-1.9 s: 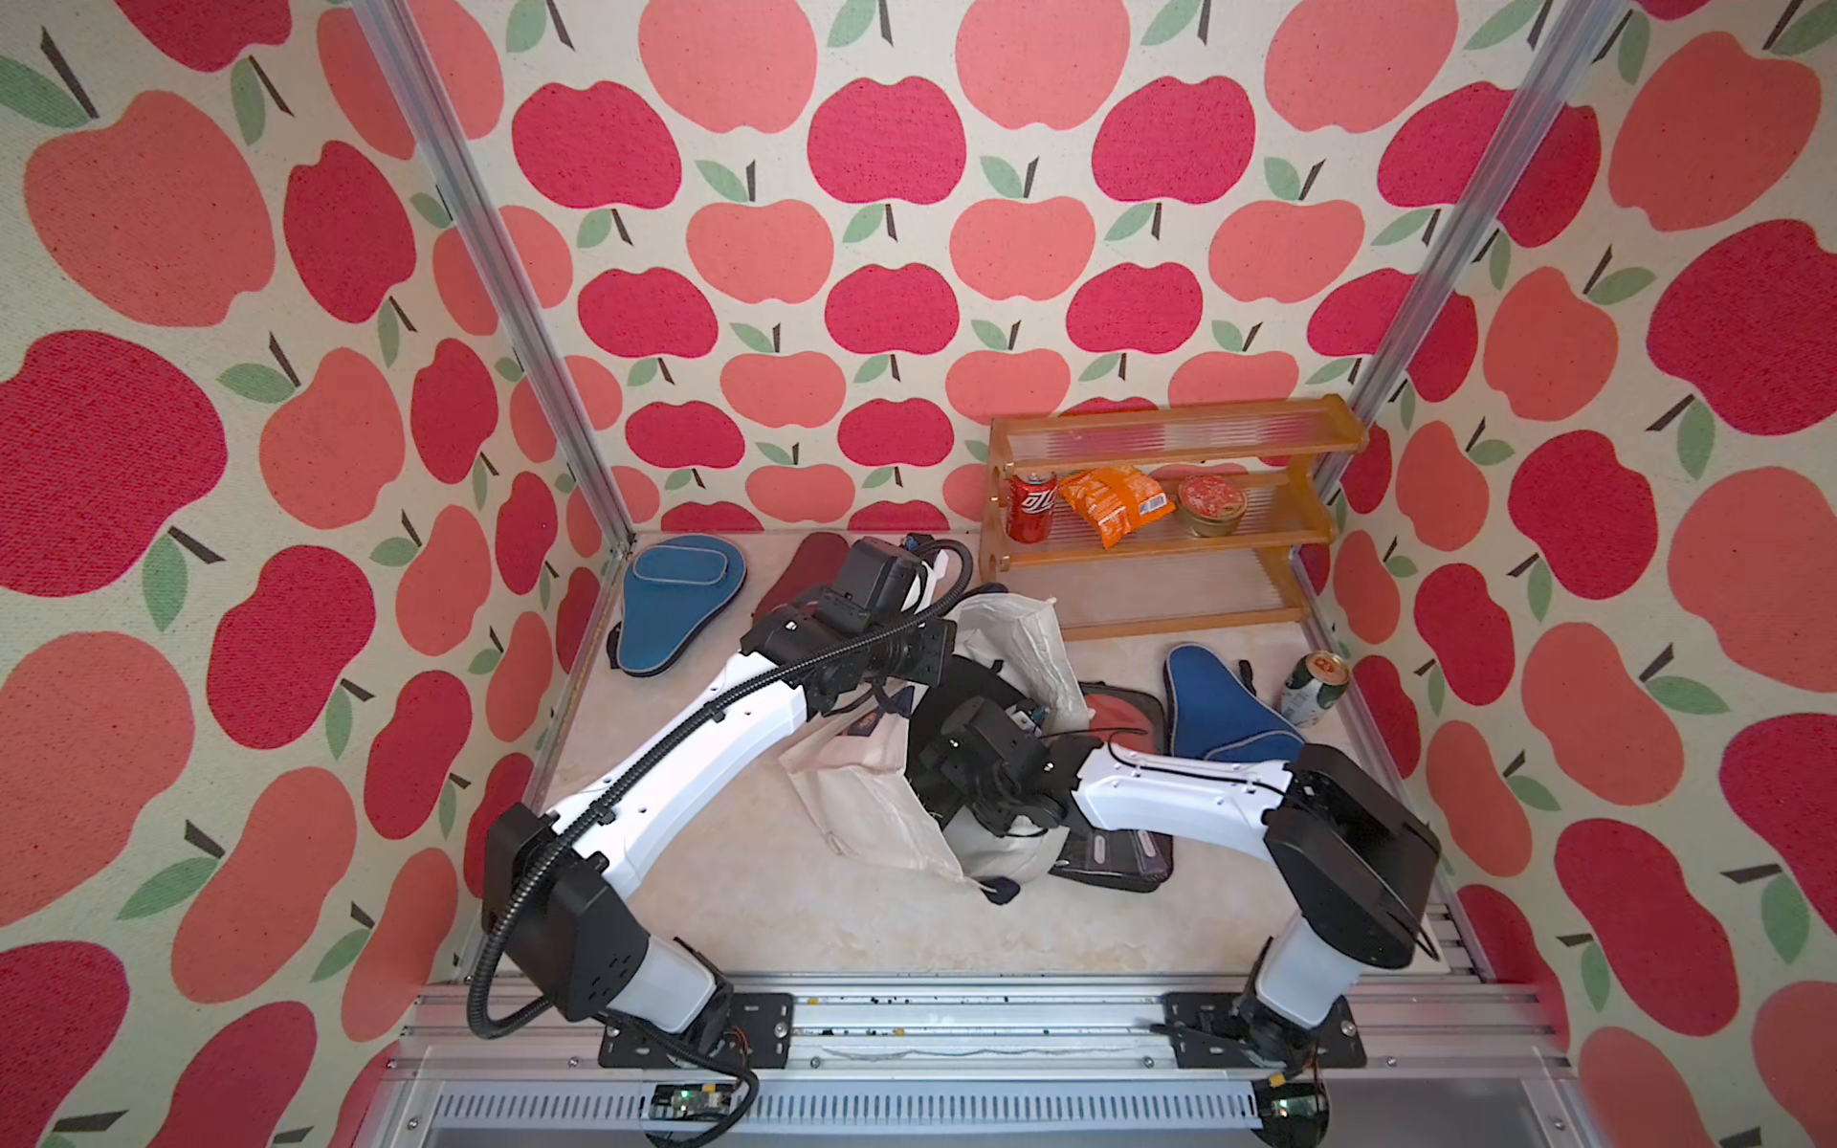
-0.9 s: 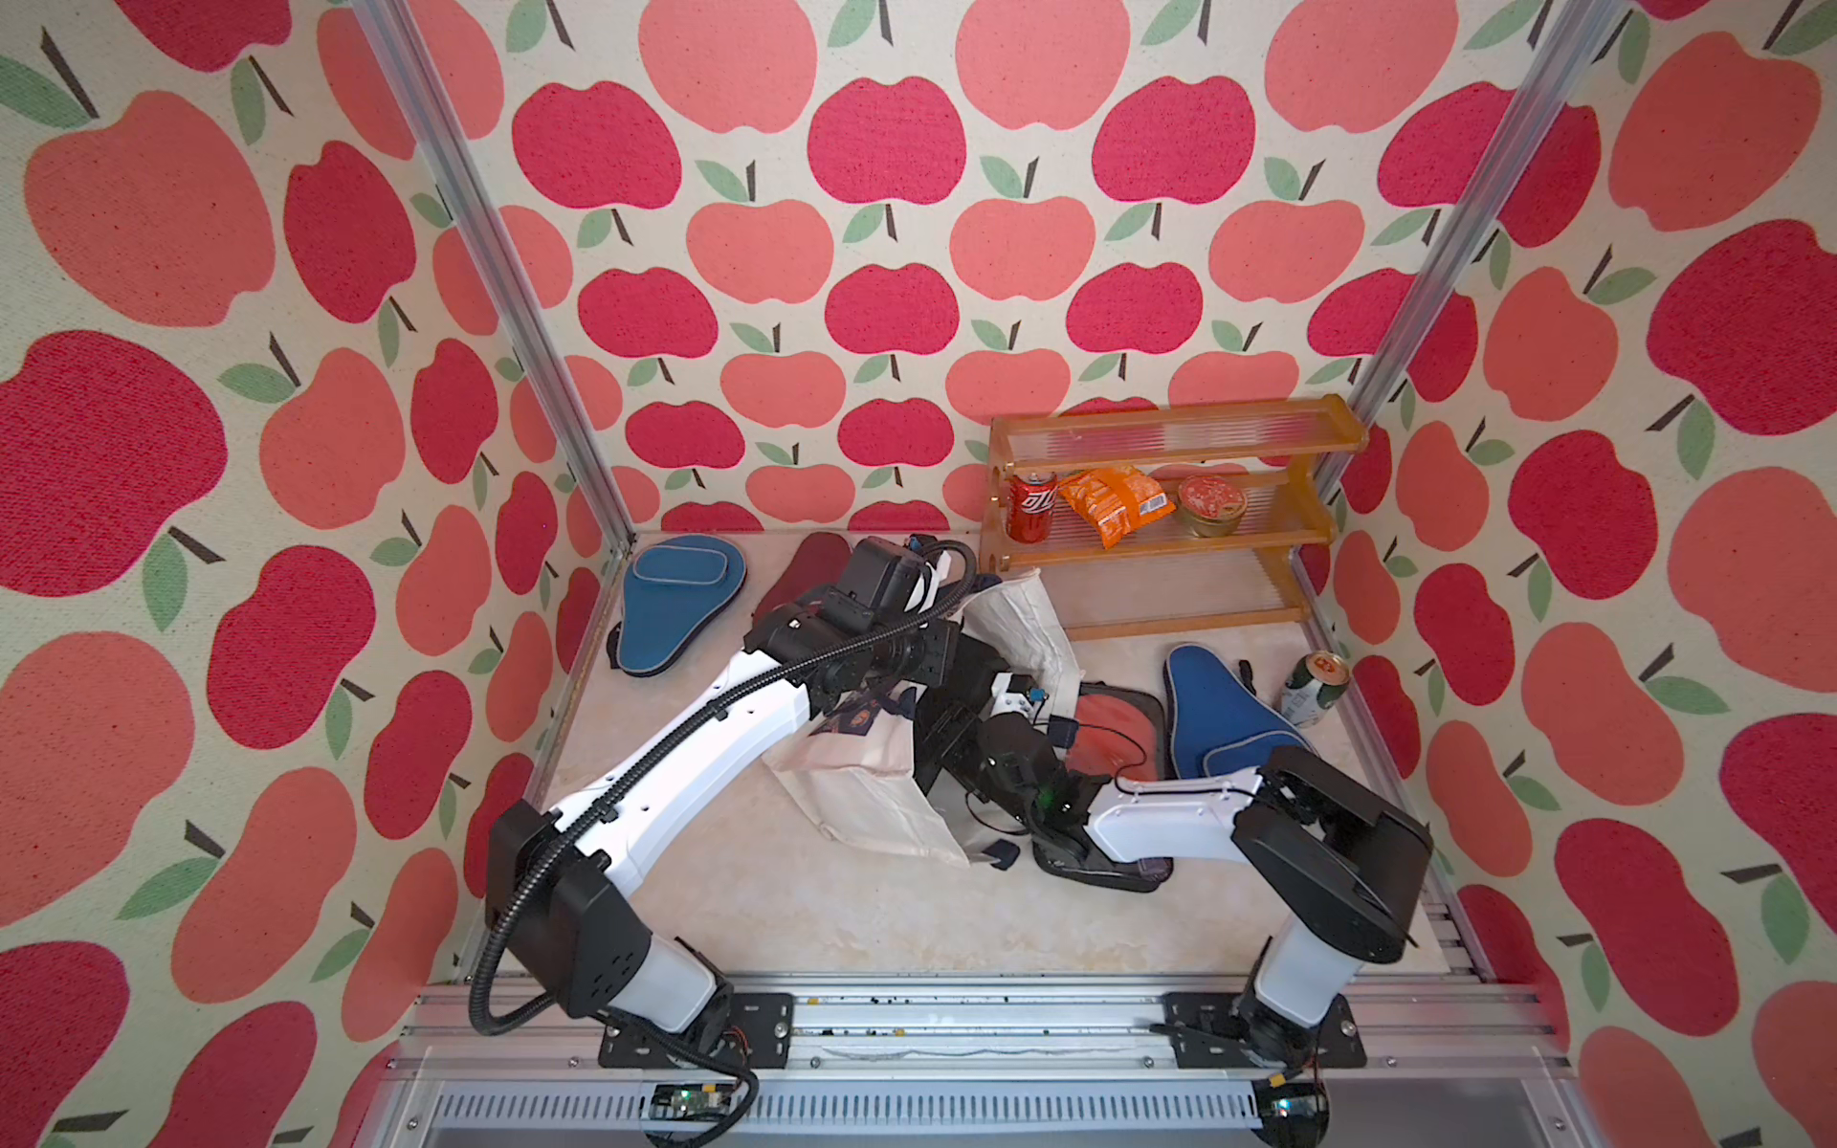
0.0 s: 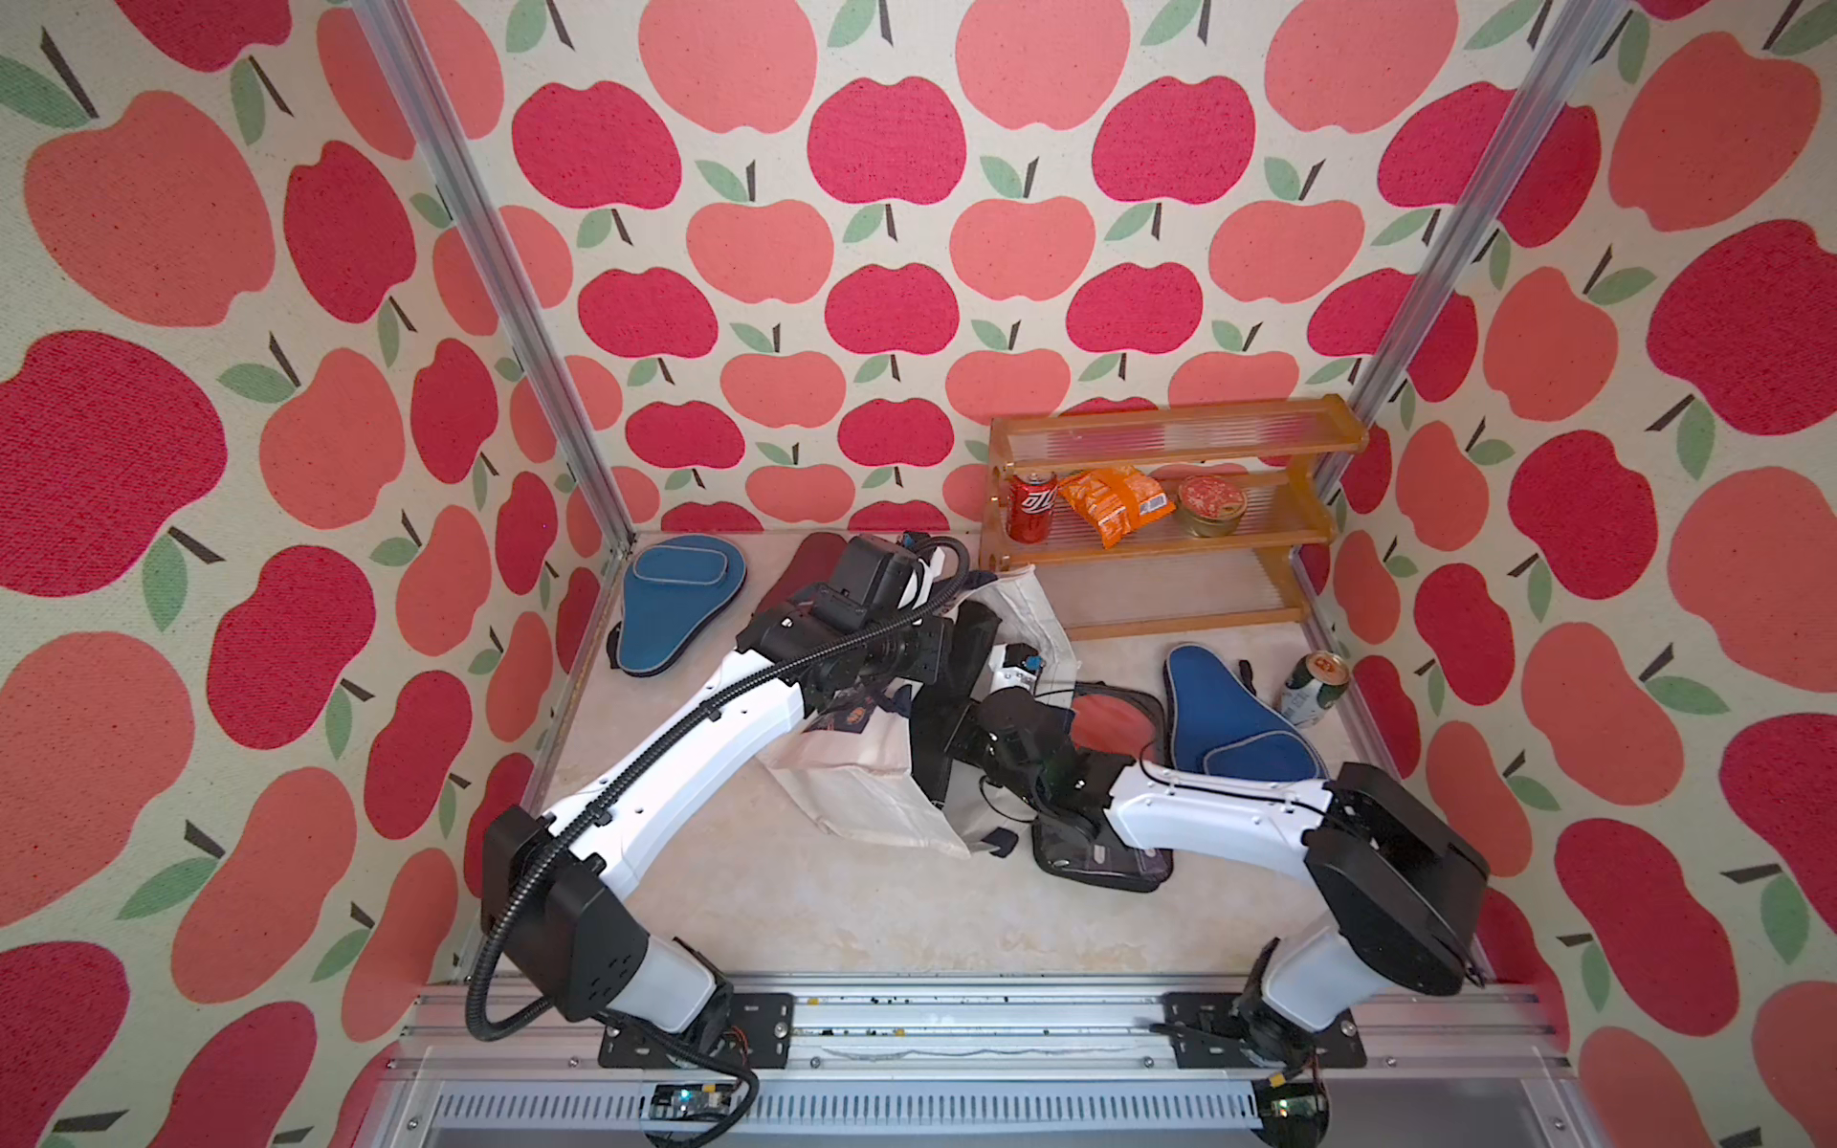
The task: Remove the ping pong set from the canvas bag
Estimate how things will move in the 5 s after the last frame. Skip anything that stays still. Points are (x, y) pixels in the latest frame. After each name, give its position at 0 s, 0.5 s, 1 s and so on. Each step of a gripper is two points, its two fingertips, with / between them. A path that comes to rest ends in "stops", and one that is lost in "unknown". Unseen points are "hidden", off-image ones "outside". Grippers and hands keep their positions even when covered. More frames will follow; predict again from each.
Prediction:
ping pong set in black case: (950, 700) (977, 676) (1062, 618) (1078, 601) (1091, 583) (1083, 583) (1059, 588) (1027, 586) (985, 577) (906, 566) (826, 570)
white canvas bag: (921, 720) (927, 704) (959, 706) (970, 669) stops
robot's left gripper: (945, 644)/(946, 645) (940, 622)/(942, 622) (957, 618)/(959, 618) (959, 580)/(960, 579) (977, 579)/(977, 579) (988, 579)/(988, 578) (913, 607)/(914, 606) (904, 624)/(907, 622) (861, 579)/(899, 556) (771, 537)/(794, 492) (705, 554)/(708, 495)
robot's right gripper: (934, 704)/(944, 709) (973, 682)/(986, 683) (1076, 632)/(1092, 632) (1086, 616)/(1104, 614) (1098, 595)/(1117, 593) (1102, 596)/(1120, 594) (1069, 605)/(1087, 602) (1042, 601)/(1059, 596) (1003, 604)/(1020, 596) (932, 592)/(945, 579) (839, 614)/(844, 601)

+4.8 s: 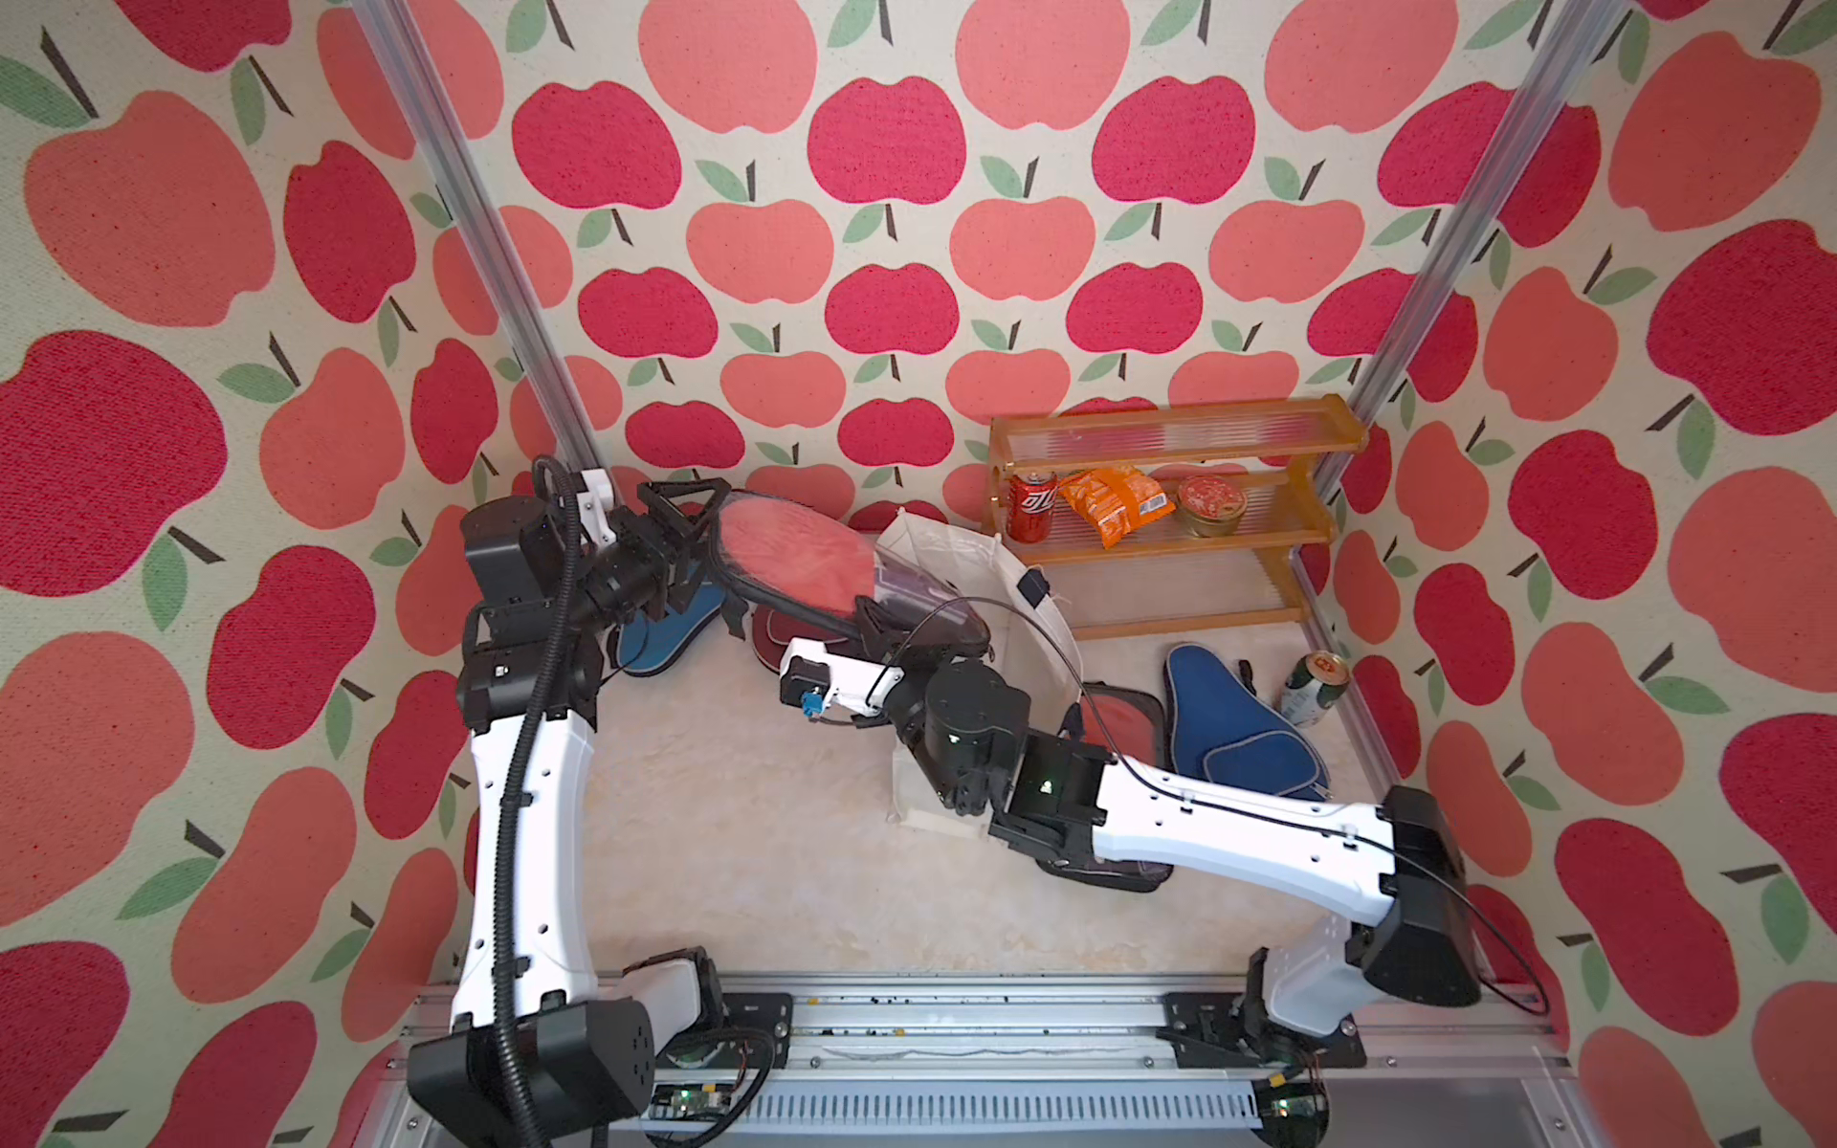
ping pong set in black case: (830, 574) (820, 561) (819, 550) (811, 548) (765, 534) (726, 585) (698, 657) (736, 695) (744, 712) (738, 723) (733, 734)
robot's left gripper: (715, 545)/(724, 490) (712, 560)/(714, 503) (751, 588)/(761, 557) (755, 578)/(760, 566) (706, 560)/(710, 549) (609, 578)/(610, 567) (644, 677)/(645, 666) (683, 711)/(686, 700) (694, 727)/(697, 716) (675, 757)/(680, 734) (662, 780)/(674, 735)
robot's right gripper: (854, 612)/(862, 598) (823, 605)/(825, 594) (828, 589)/(828, 580) (827, 590)/(828, 580) (803, 617)/(812, 571) (861, 594)/(915, 532) (998, 536)/(1077, 480) (1027, 546)/(1094, 516) (1037, 583)/(1097, 555) (1038, 604)/(1092, 580) (1031, 606)/(1086, 581)

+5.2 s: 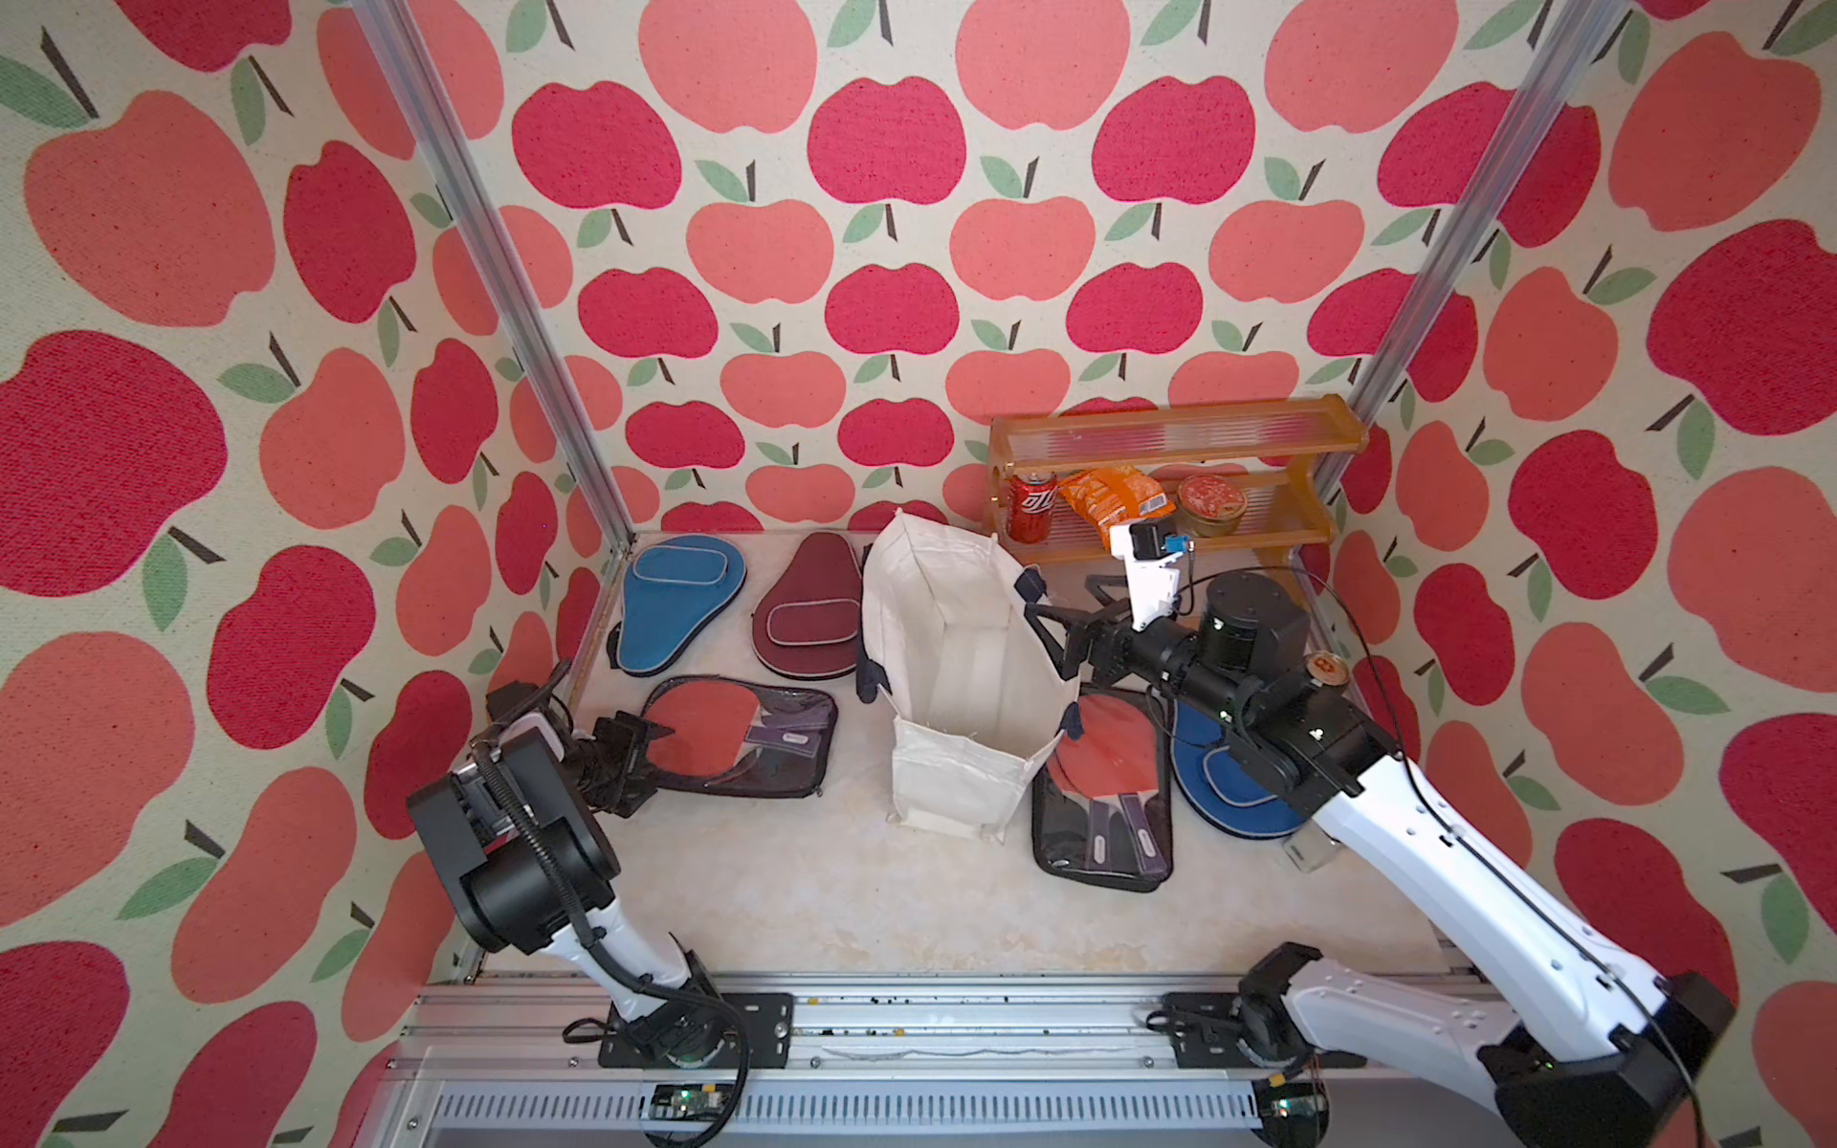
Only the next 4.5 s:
robot's left gripper: (655, 789)/(670, 735) (597, 761)/(636, 696) (598, 677)/(667, 635) (646, 630)/(720, 613) (664, 658)/(734, 642) (668, 695)/(736, 677) (666, 699)/(732, 684) (686, 695)/(751, 685) stops
robot's right gripper: (1027, 609)/(1085, 583) (1024, 615)/(1092, 590) (1048, 588)/(1127, 567) (1120, 603)/(1204, 582) (1134, 663)/(1213, 648) (1161, 669)/(1240, 666) (1202, 695)/(1281, 701) (1179, 701)/(1253, 698) (1158, 703)/(1228, 695) (1177, 684)/(1249, 684)

